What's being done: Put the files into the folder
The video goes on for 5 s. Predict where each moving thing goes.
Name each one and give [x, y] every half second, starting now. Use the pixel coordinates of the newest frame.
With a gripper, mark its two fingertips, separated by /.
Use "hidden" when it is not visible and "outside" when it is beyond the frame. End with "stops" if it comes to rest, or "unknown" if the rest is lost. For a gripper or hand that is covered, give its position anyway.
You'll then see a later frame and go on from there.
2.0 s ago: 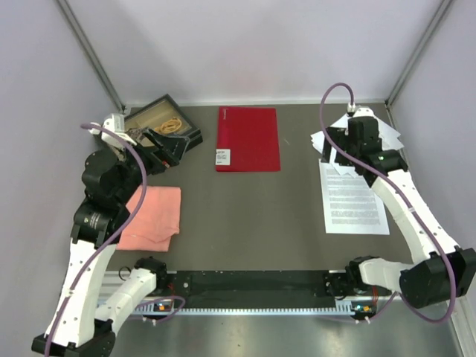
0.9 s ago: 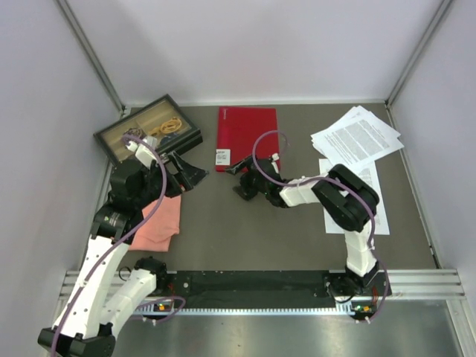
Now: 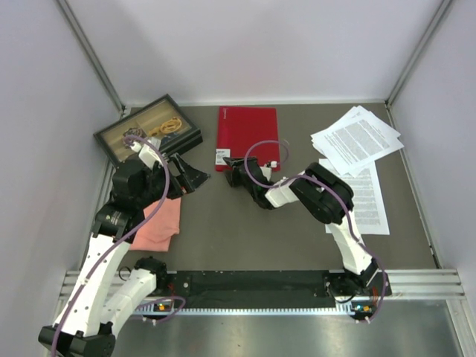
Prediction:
red folder: [248, 139] [248, 138] [249, 137] [251, 135] [253, 135] [260, 134] [266, 151] [270, 171] [270, 177] [268, 181] [253, 203]
robot's left gripper: [193, 181]/[209, 174] [194, 182]/[210, 175] [194, 182]/[211, 176] [195, 183]/[212, 176] [197, 183]/[214, 175] [195, 181]/[212, 172] [203, 168]/[215, 152] [232, 156]/[246, 133] [254, 167]/[264, 156] [231, 184]/[231, 184] [213, 202]/[213, 202]
robot's right gripper: [225, 159]/[225, 169] [227, 161]/[228, 172] [229, 161]/[229, 167] [239, 157]/[239, 162] [248, 156]/[248, 157] [265, 157]/[265, 157] [275, 175]/[275, 175] [274, 196]/[274, 196] [273, 202]/[273, 202] [261, 216]/[277, 200] [247, 214]/[263, 199]

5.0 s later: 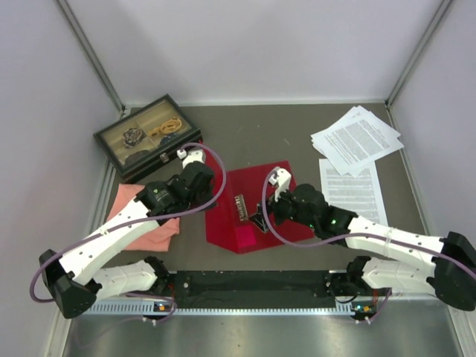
red folder: [253, 203] [251, 208] [241, 211] [235, 211] [237, 214] stops
robot's left gripper: [214, 201]/[214, 201] [196, 207]/[207, 206] [182, 193]/[207, 190] [199, 199]/[217, 197] [201, 213]/[212, 211] [211, 215]/[226, 212] [204, 219]/[215, 212] [220, 206]/[230, 199] [216, 214]/[226, 207] [229, 203]/[237, 199] [236, 202]/[241, 199]
robot's right gripper: [249, 216]/[265, 200] [222, 214]/[235, 209] [211, 221]/[220, 219] [214, 220]/[224, 219] [236, 213]/[250, 209] [252, 207]/[266, 208] [252, 207]/[264, 209] [251, 210]/[262, 211] [255, 208]/[266, 209] [253, 213]/[261, 214] [253, 217]/[258, 218]

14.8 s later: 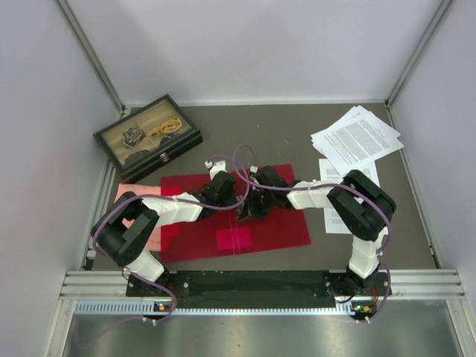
robot's right gripper: [242, 221]/[242, 221] [240, 223]/[240, 223] [239, 223]/[239, 224] [238, 225]/[240, 225] [241, 225]/[242, 226] [240, 225]/[241, 225] [239, 224]/[240, 224] [240, 221]/[242, 222] [239, 220]/[241, 221] [243, 218]/[243, 218] [246, 211]/[252, 211]

